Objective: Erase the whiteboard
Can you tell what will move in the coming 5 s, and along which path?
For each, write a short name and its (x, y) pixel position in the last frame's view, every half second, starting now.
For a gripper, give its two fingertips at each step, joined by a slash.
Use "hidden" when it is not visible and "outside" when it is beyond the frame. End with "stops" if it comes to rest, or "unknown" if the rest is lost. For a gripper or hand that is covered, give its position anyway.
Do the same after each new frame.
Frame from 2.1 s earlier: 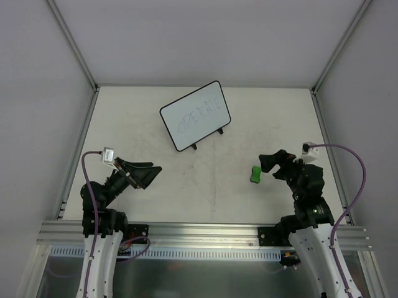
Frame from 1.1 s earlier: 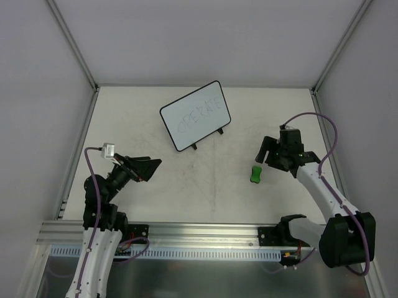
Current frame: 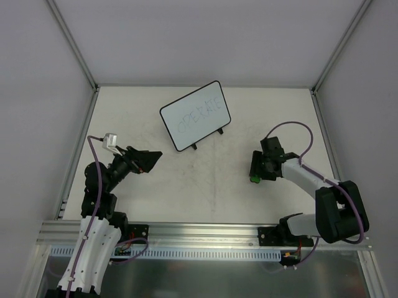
green eraser: (256, 174) (256, 174) (255, 174) (252, 169) (243, 152) (229, 134) (211, 120) (197, 117) (191, 120) (187, 119) (181, 129)
robot's left gripper: (150, 151)/(161, 151) (149, 150)/(160, 150) (149, 149)/(160, 149) (150, 147)/(161, 147) (151, 136)/(163, 136) (151, 123)/(161, 124) (155, 111)/(162, 113) (159, 111)/(163, 111) (164, 110)/(165, 111) (167, 113)/(167, 113) (167, 113)/(167, 113)
robot's right gripper: (251, 175)/(262, 177) (251, 169)/(261, 170) (251, 170)/(260, 171) (253, 170)/(257, 171) (245, 151)/(249, 151) (229, 130)/(232, 130) (208, 116)/(211, 116) (196, 116)/(199, 115) (189, 121)/(192, 120) (186, 116)/(189, 115) (179, 132)/(182, 130)

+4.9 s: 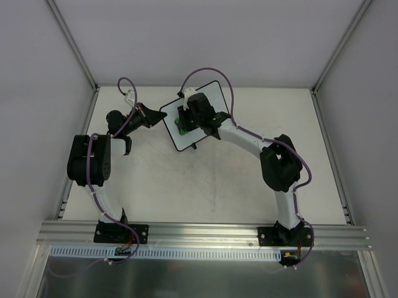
green eraser: (181, 127) (181, 140) (185, 127) (197, 110) (192, 112) (184, 120) (190, 119) (201, 113) (216, 98) (216, 97) (205, 99)
robot's right gripper: (181, 125)/(183, 123) (181, 140)/(183, 139) (184, 125)/(187, 124) (198, 107)/(201, 106) (194, 111)/(197, 110) (179, 125)/(182, 123) (183, 123)/(185, 121) (200, 112)/(202, 111) (215, 94)/(217, 94) (217, 96)/(219, 96) (204, 98)/(206, 98)

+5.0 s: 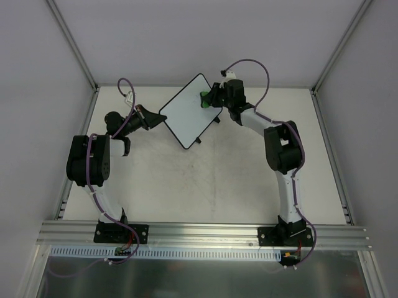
black-framed whiteboard: (191, 111) (191, 111) (198, 118) (202, 122) stops
green eraser: (205, 99) (187, 110) (197, 107) (211, 104) (223, 108) (229, 107) (207, 113) (213, 108) (223, 104) (230, 106) (209, 112)
robot's right gripper: (204, 98)/(206, 98) (181, 109)/(183, 108) (195, 110)/(198, 110) (211, 102)/(214, 102) (223, 107)/(226, 107) (228, 106)/(232, 106) (207, 110)/(210, 110) (213, 106)/(216, 105) (224, 102)/(227, 102) (230, 104)/(233, 104) (210, 110)/(213, 109)

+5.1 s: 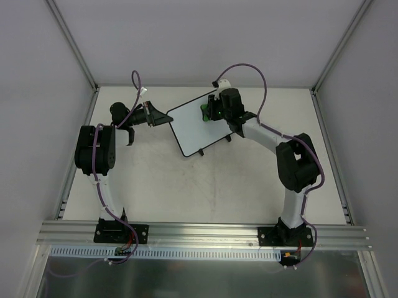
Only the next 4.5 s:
black-framed whiteboard: (204, 122) (204, 122) (204, 122) (207, 126) (209, 131) stops
green eraser: (205, 113) (195, 126) (193, 144) (197, 155) (222, 148) (262, 169) (265, 176) stops
robot's left gripper: (174, 119)/(174, 119) (173, 119)/(173, 119) (174, 119)/(174, 119) (175, 120)/(175, 120) (178, 123)/(178, 123) (178, 122)/(178, 122) (176, 119)/(176, 119) (164, 117)/(165, 116) (142, 111)/(155, 118) (139, 153)/(152, 159)
robot's right gripper: (205, 111)/(208, 111) (191, 131)/(194, 129) (192, 144)/(196, 144) (196, 152)/(199, 151) (219, 141)/(222, 140) (262, 166)/(266, 167) (257, 168)/(275, 173) (259, 160)/(277, 166) (260, 152)/(279, 157) (259, 156)/(278, 159)

